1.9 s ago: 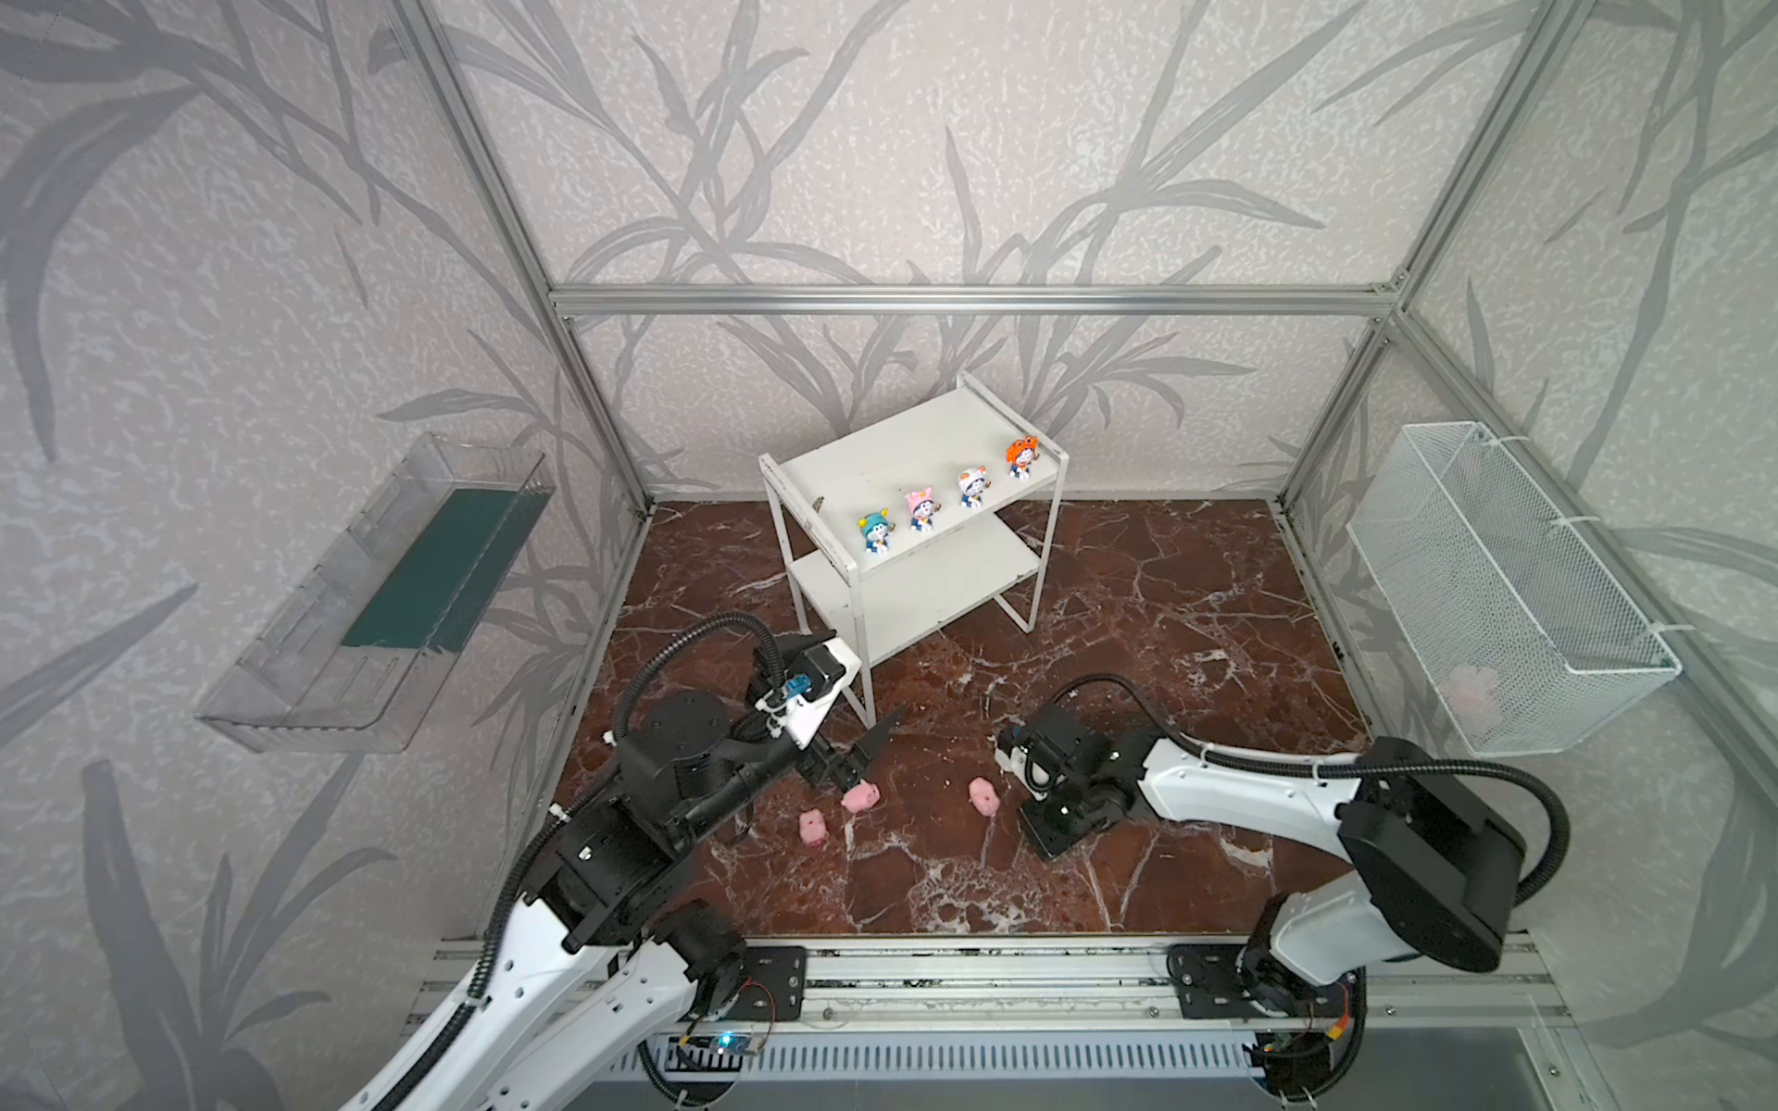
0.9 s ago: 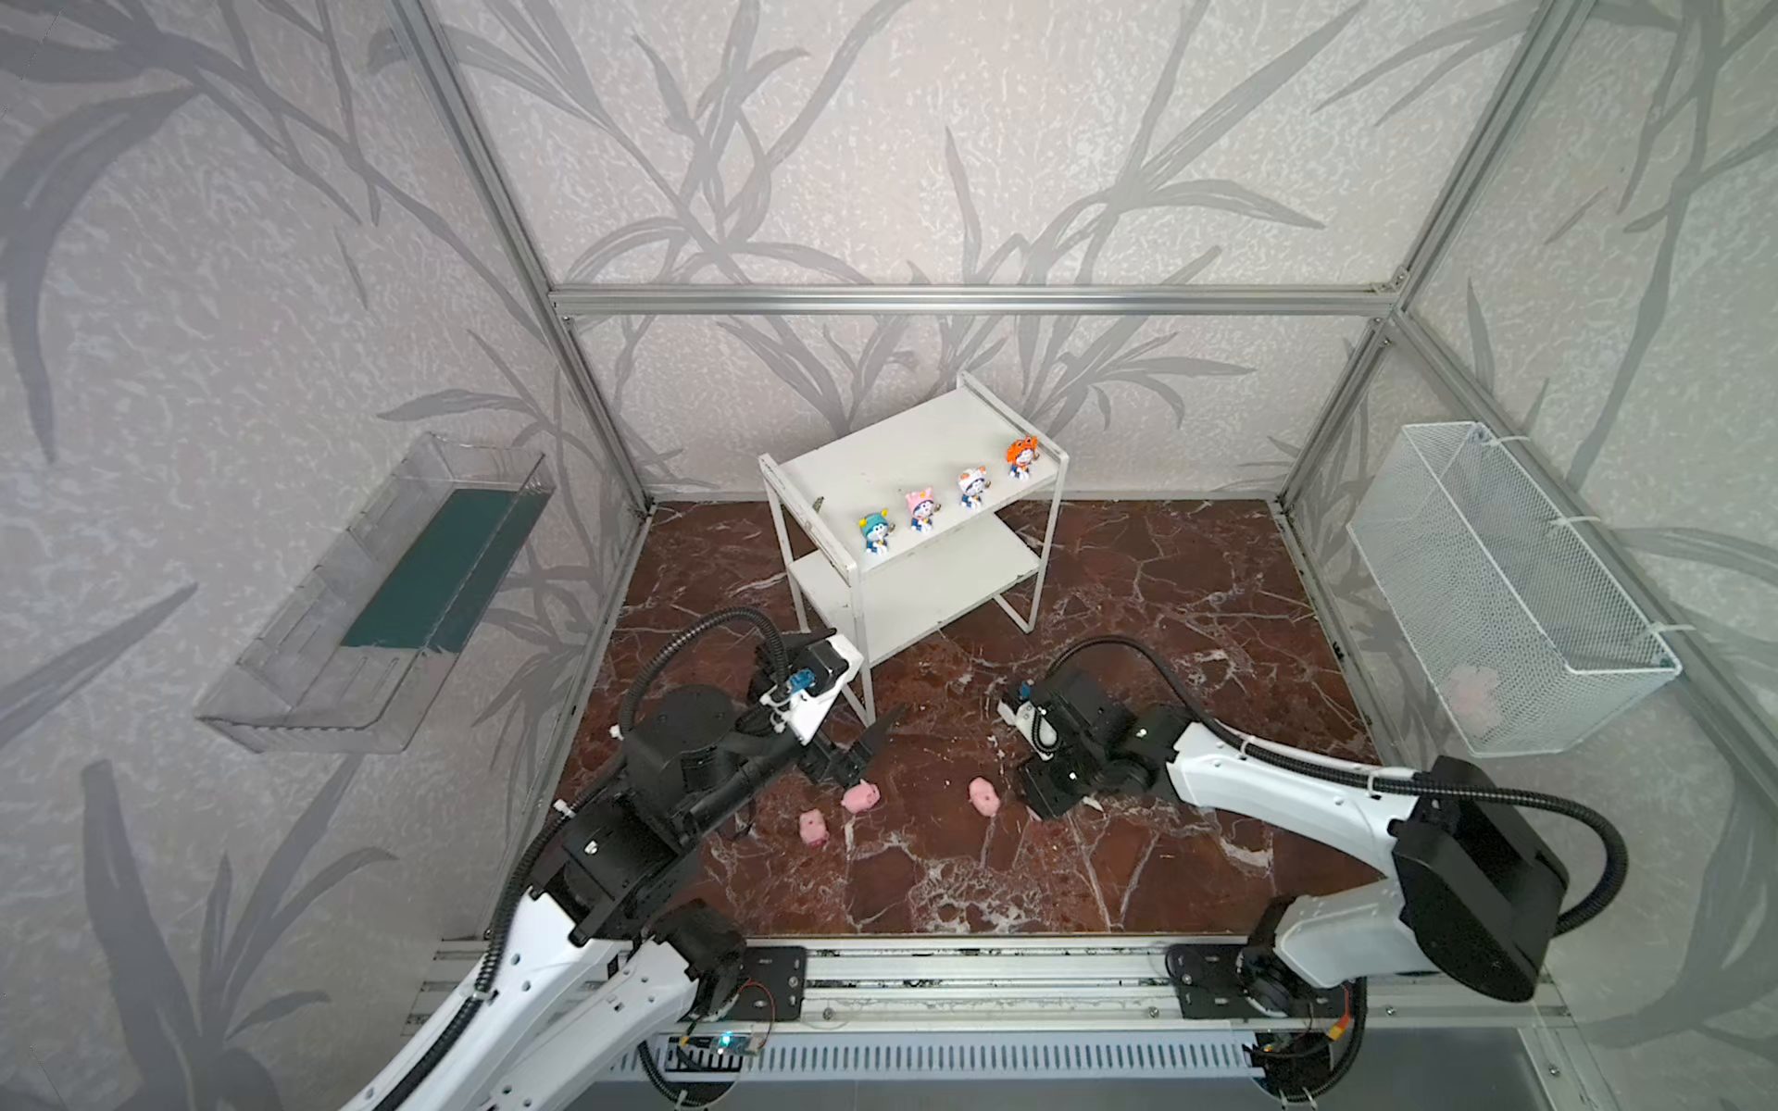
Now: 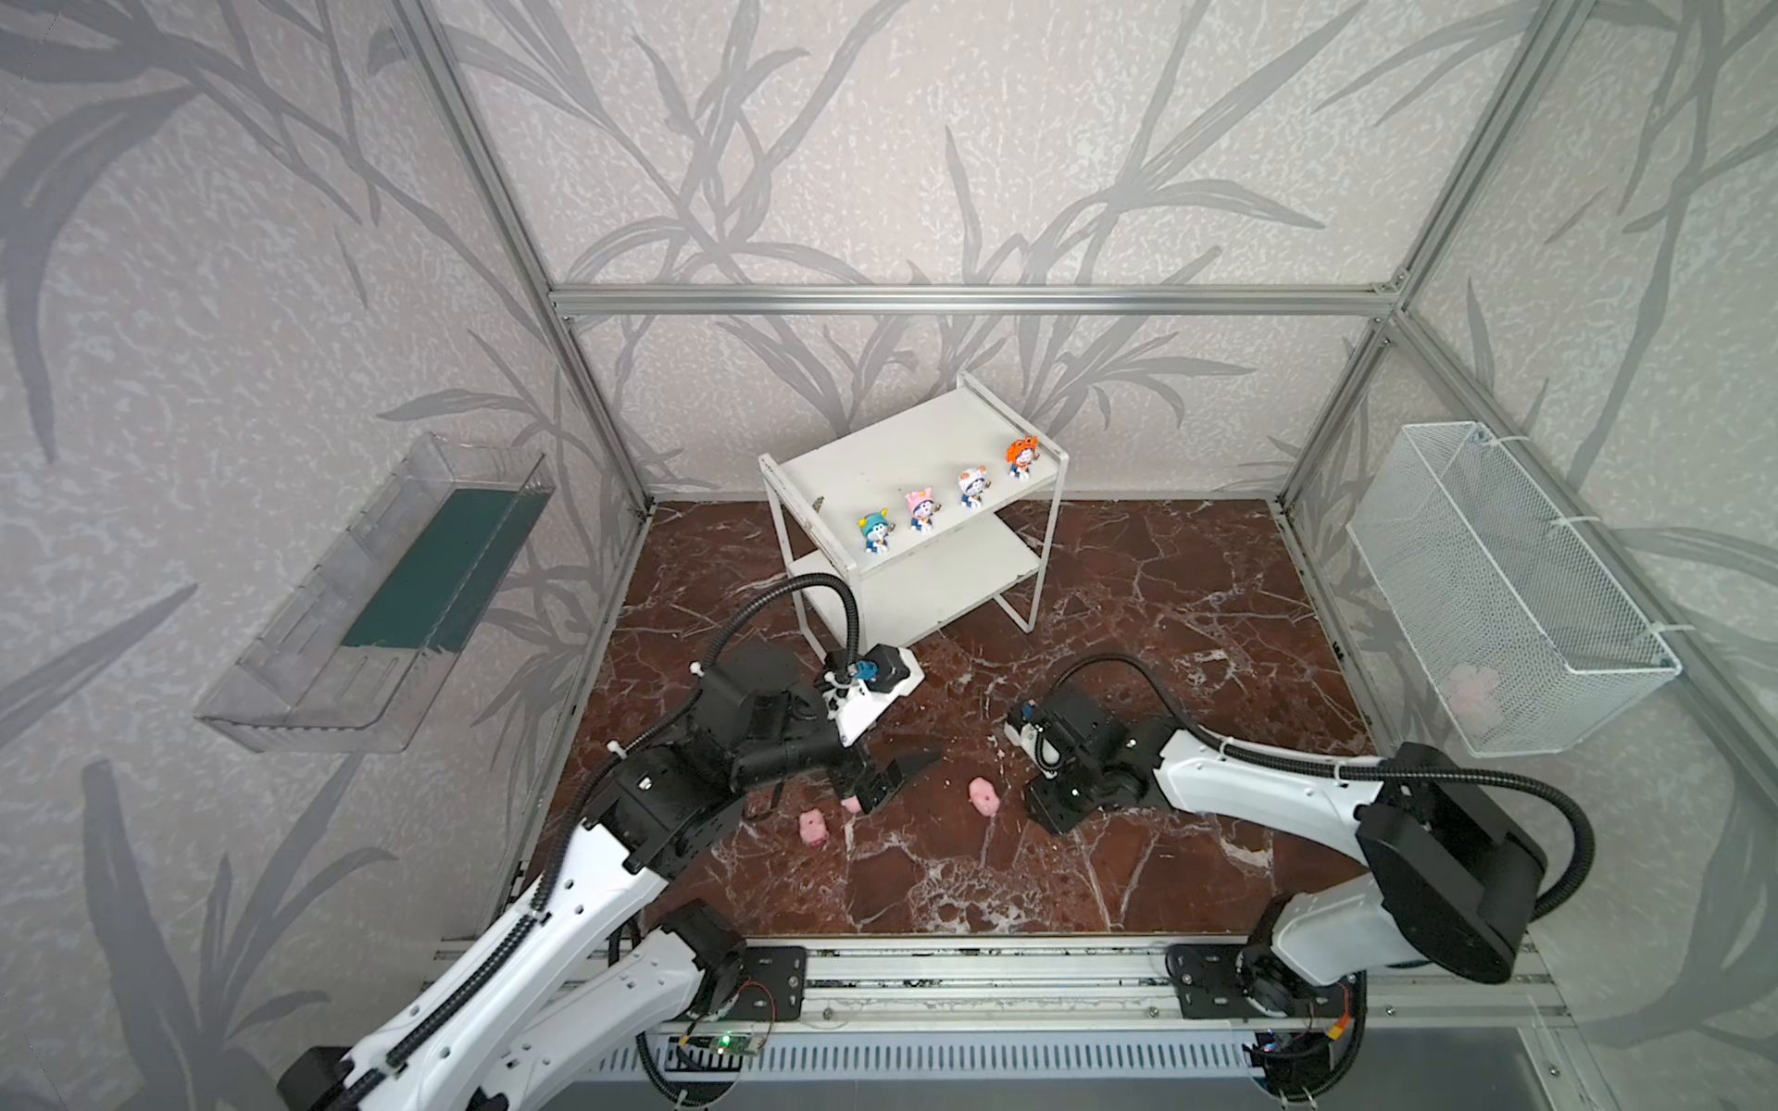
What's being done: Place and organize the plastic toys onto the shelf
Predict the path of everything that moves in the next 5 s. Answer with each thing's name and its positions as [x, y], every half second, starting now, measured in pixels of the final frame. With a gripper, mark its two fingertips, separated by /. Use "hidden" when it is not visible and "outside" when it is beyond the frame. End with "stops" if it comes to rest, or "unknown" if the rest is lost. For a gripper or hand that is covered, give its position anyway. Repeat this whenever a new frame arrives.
pink toy pig: hidden hidden hidden [947, 654] [929, 636] [918, 630] [911, 627] [906, 625] stops
robot's left gripper: [898, 675]/[939, 755] [896, 696]/[937, 773] [838, 692]/[894, 762] stops
robot's right gripper: [1026, 813]/[1049, 797] [1032, 806]/[1041, 799] [979, 719]/[988, 711] [939, 657]/[949, 650] [921, 641]/[931, 635] [910, 633]/[921, 627] [901, 635]/[912, 629] stops

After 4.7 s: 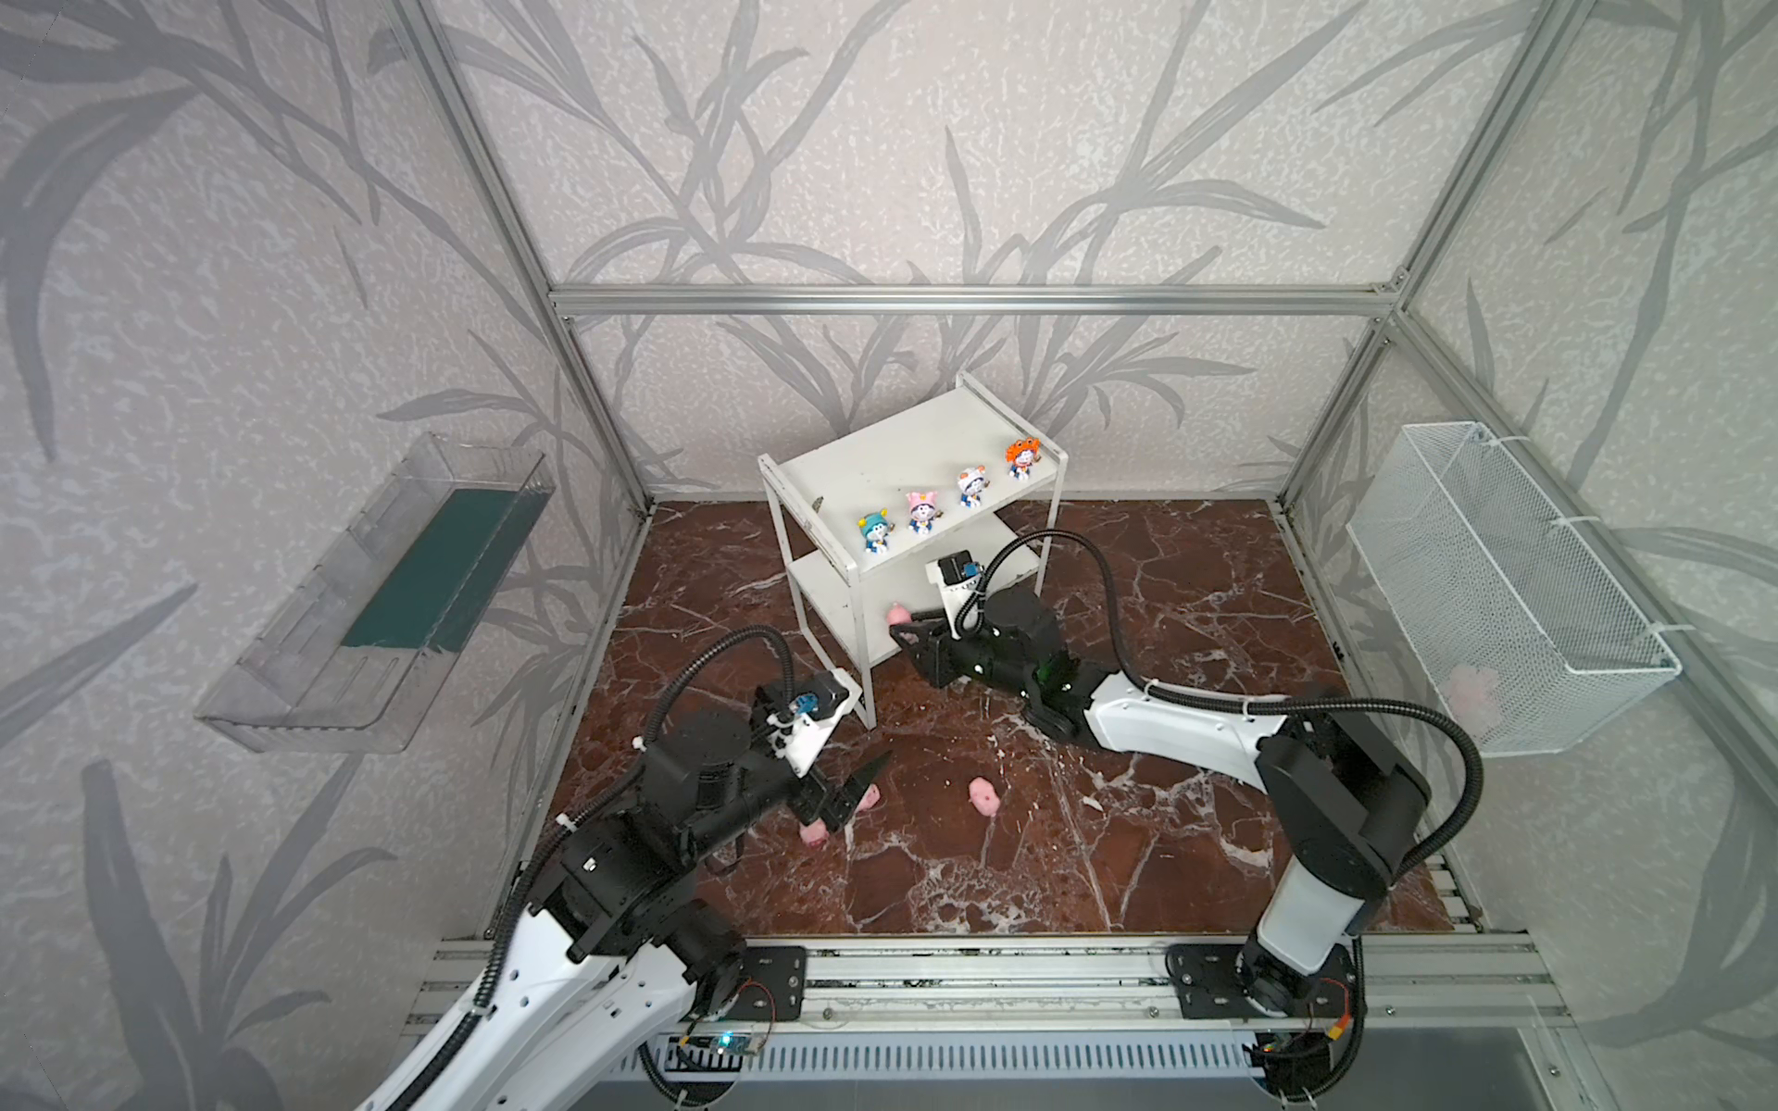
robot's right gripper: [890, 629]/[909, 619] [892, 628]/[915, 615] [918, 615]/[930, 609] [914, 620]/[926, 615] [908, 622]/[918, 617] [958, 658]/[974, 649] [999, 781]/[1011, 771] [1003, 804]/[1014, 795] [973, 803]/[982, 793] [969, 810]/[983, 792] [958, 822]/[978, 799]

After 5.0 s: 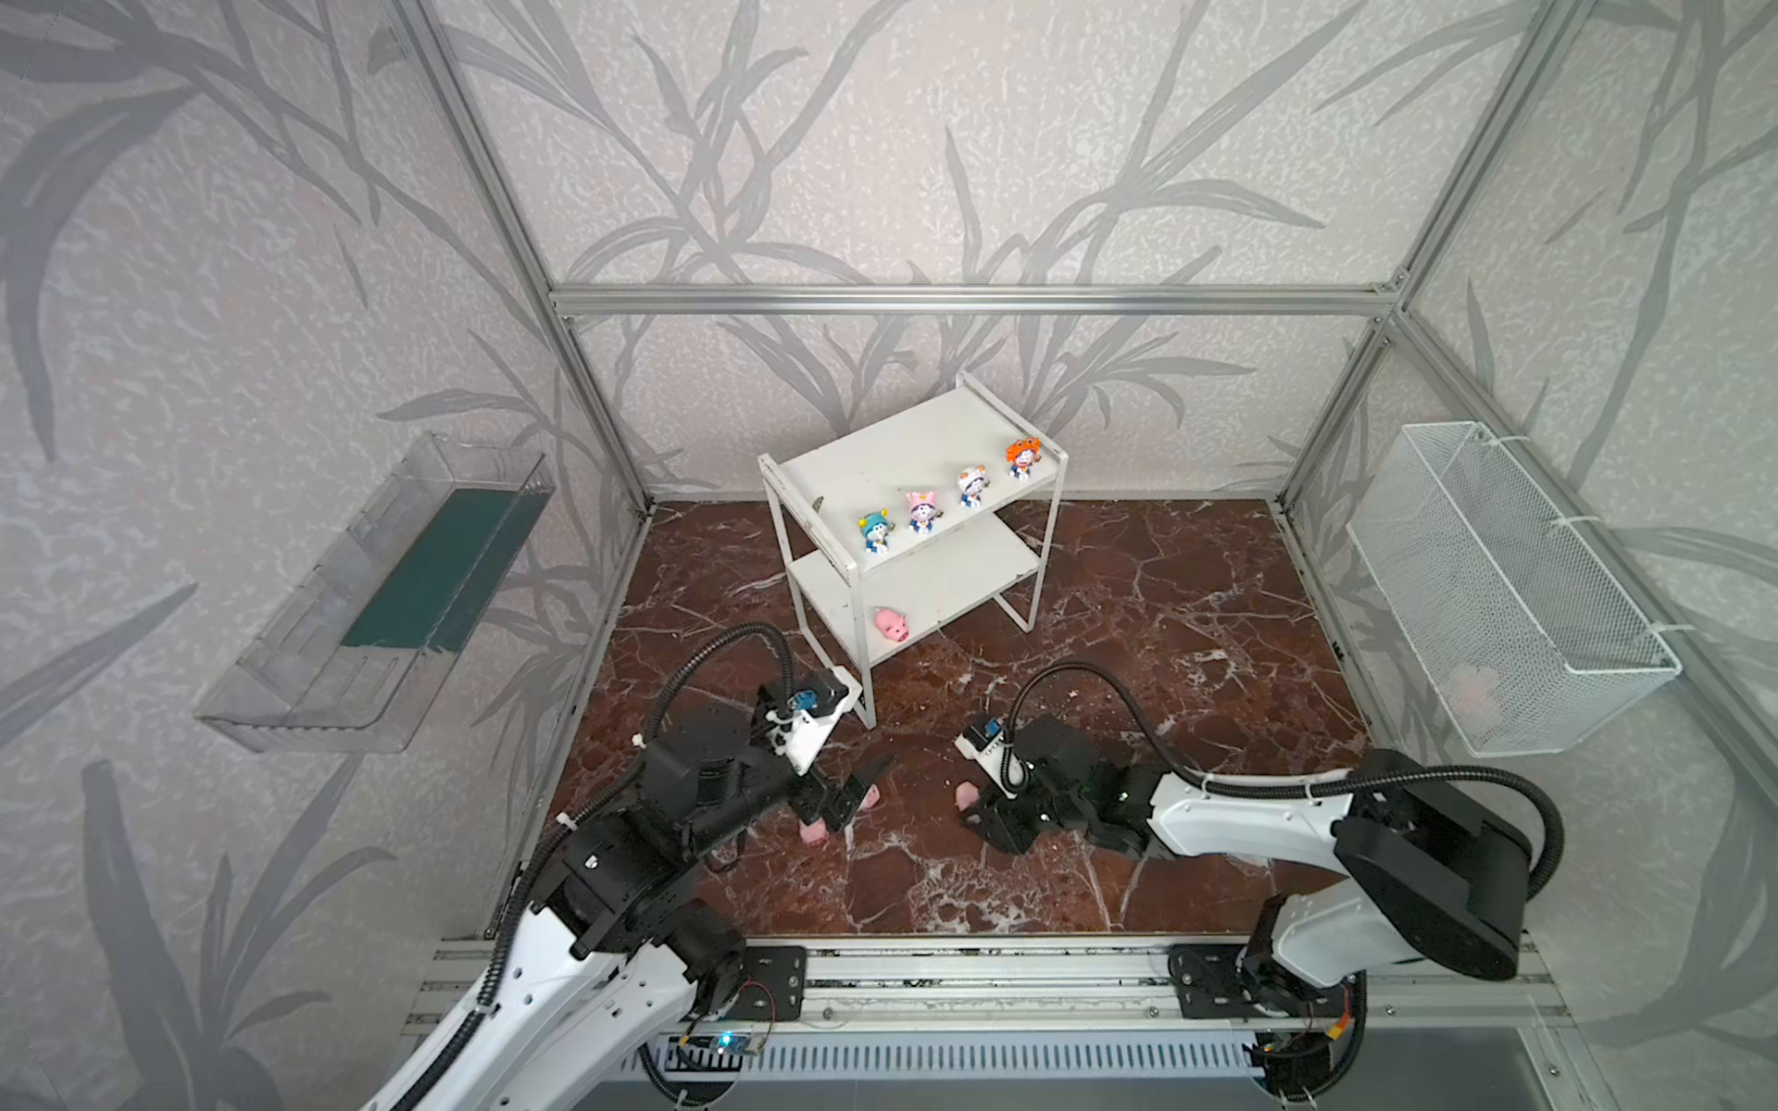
pink toy pig: [970, 800] [970, 792] [963, 793] [956, 792] [943, 780] [942, 765] [949, 762] [957, 759] [959, 758] [959, 758] [954, 744]
robot's right gripper: [958, 822]/[978, 799] [955, 817]/[977, 793] [975, 810]/[990, 796] [961, 810]/[983, 785] [944, 790]/[963, 768] [949, 757]/[968, 740] [951, 741]/[968, 727] [956, 727]/[966, 720] [968, 755]/[976, 749] [961, 794]/[966, 791] [957, 761]/[963, 758]

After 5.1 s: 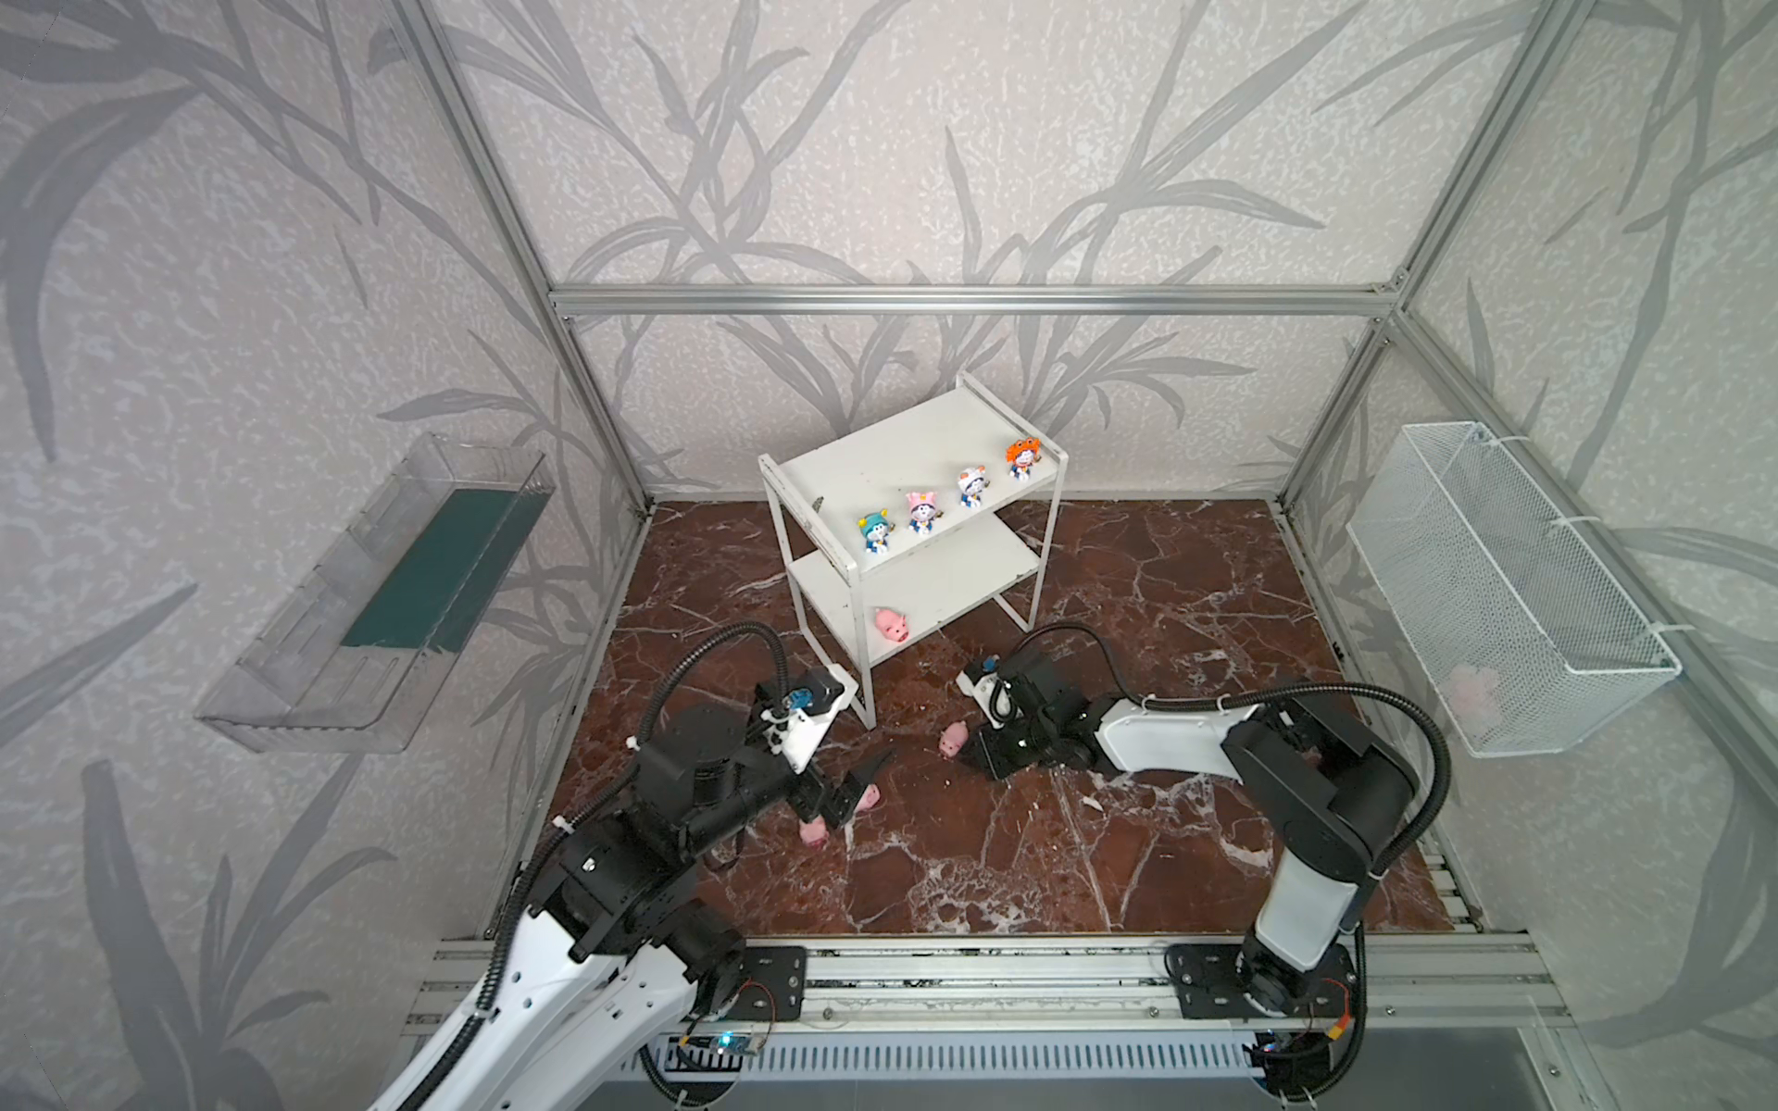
pink toy pig: [953, 739] [949, 735] [950, 730] [948, 722] [956, 710] [954, 657] [943, 613] [925, 597] stops
robot's right gripper: [961, 756]/[967, 753] [953, 751]/[974, 739] [933, 756]/[961, 740] [943, 737]/[957, 730] [956, 727]/[965, 721] [955, 681]/[965, 673] [942, 629]/[952, 622] [921, 613]/[932, 606] [919, 614]/[934, 604] [928, 609]/[946, 597] [941, 692]/[989, 646]

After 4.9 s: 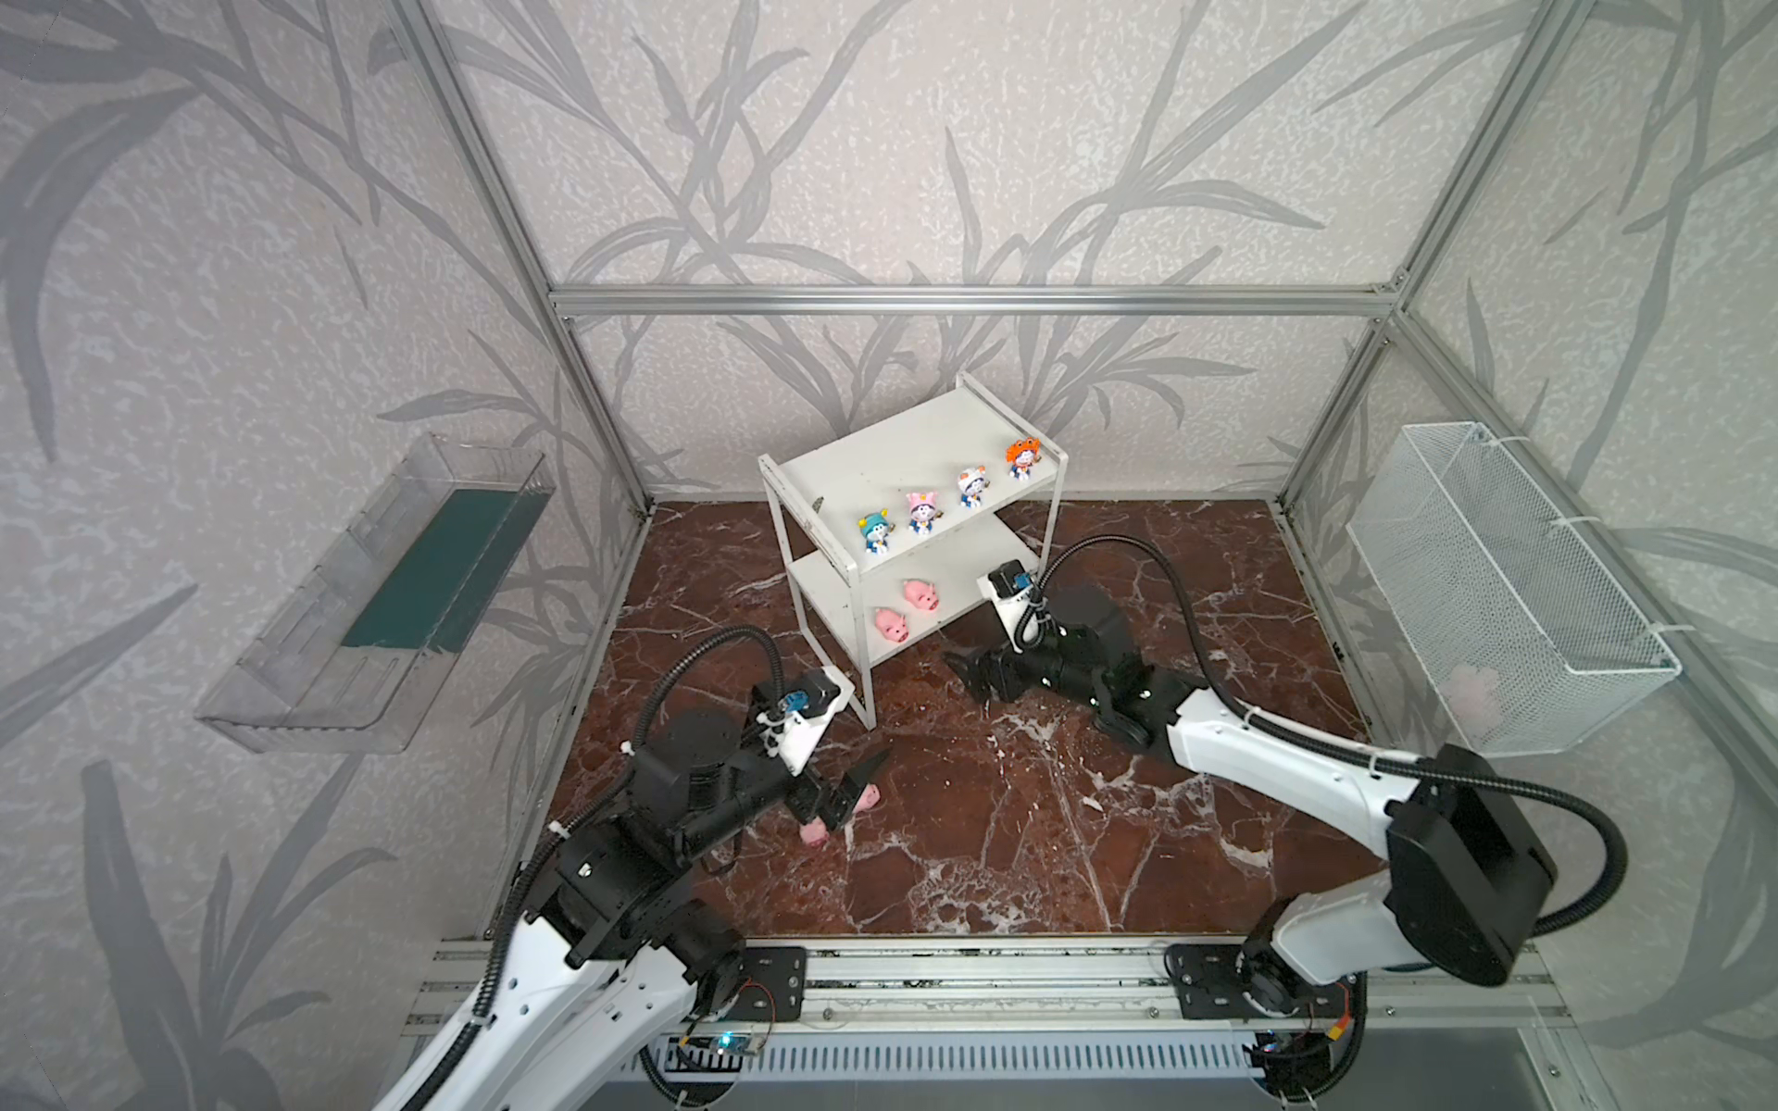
pink toy pig: [861, 797] [861, 797] [861, 797] [861, 797] [861, 797] [865, 798] [882, 800] [939, 734] [977, 655] [977, 592] [968, 579]
robot's right gripper: [941, 654]/[985, 618] [911, 793]/[952, 736] [887, 823]/[918, 782] [871, 801]/[889, 757] [859, 831]/[868, 782] [858, 821]/[865, 788] [883, 817]/[888, 797] [943, 776]/[951, 760] [979, 663]/[993, 652] [970, 602]/[985, 593] [965, 594]/[981, 586]

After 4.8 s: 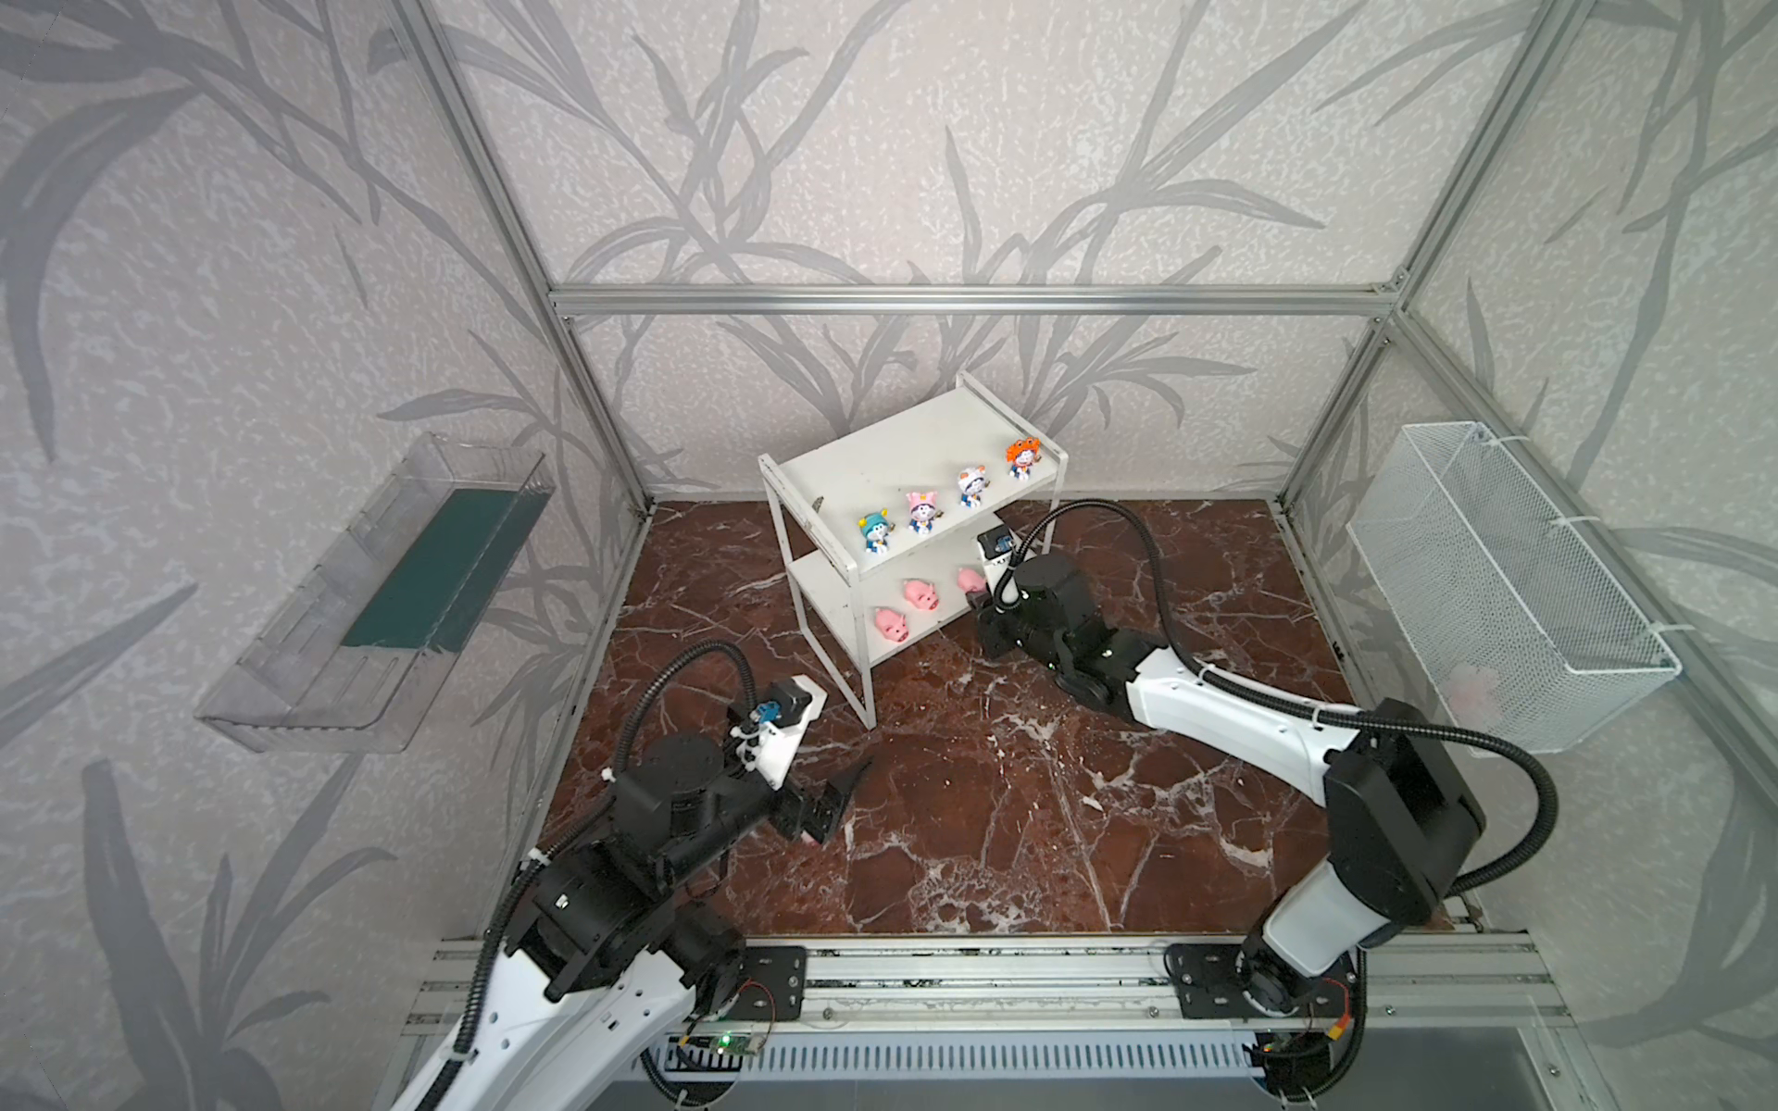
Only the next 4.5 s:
robot's left gripper: [807, 702]/[872, 759] [806, 702]/[871, 759] [805, 702]/[871, 759] [806, 702]/[871, 759] [806, 701]/[871, 759] [806, 701]/[871, 759] [779, 723]/[852, 747] [776, 804]/[846, 787] [794, 836]/[857, 809] [901, 789]/[968, 783]
robot's right gripper: [968, 596]/[983, 588] [960, 593]/[978, 586] [950, 591]/[976, 581] [958, 597]/[995, 583] [965, 630]/[986, 617] [907, 669]/[920, 659] [906, 818]/[916, 803] [950, 811]/[983, 773] [997, 802]/[1048, 755] [1025, 778]/[1084, 740]

